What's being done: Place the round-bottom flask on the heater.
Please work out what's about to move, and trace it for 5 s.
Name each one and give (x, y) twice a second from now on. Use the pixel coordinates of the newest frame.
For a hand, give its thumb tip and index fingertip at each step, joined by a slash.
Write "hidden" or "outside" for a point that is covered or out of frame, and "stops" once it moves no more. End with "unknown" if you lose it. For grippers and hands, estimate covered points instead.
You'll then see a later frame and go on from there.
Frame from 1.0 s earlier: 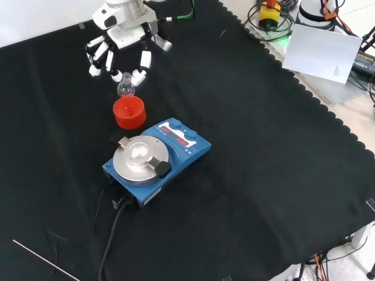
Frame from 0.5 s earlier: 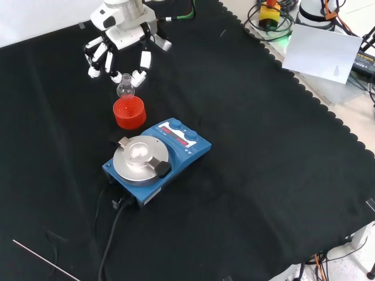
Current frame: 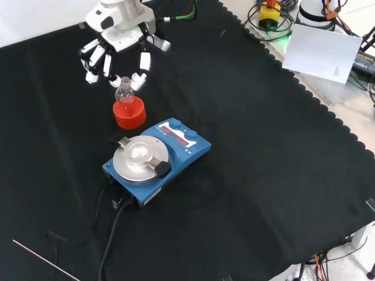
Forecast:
clear glass round-bottom flask: (124, 91) (127, 99) (135, 110) (144, 122) (150, 131) (152, 137) (146, 140) (142, 143) (140, 145) stops
white five-fingered robot hand: (134, 87)/(117, 84) (136, 93)/(120, 91) (145, 103)/(127, 103) (153, 114)/(137, 116) (160, 123)/(144, 126) (161, 129)/(146, 133) (155, 132)/(140, 134) (151, 135)/(136, 137) (150, 136)/(135, 138) stops

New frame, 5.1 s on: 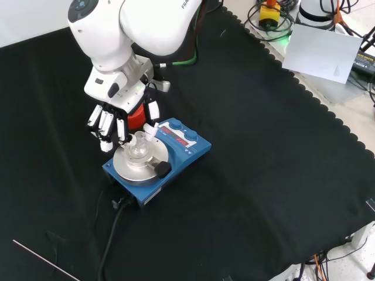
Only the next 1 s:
white five-fingered robot hand: (148, 138)/(133, 140) (143, 134)/(117, 147) (147, 129)/(115, 142)

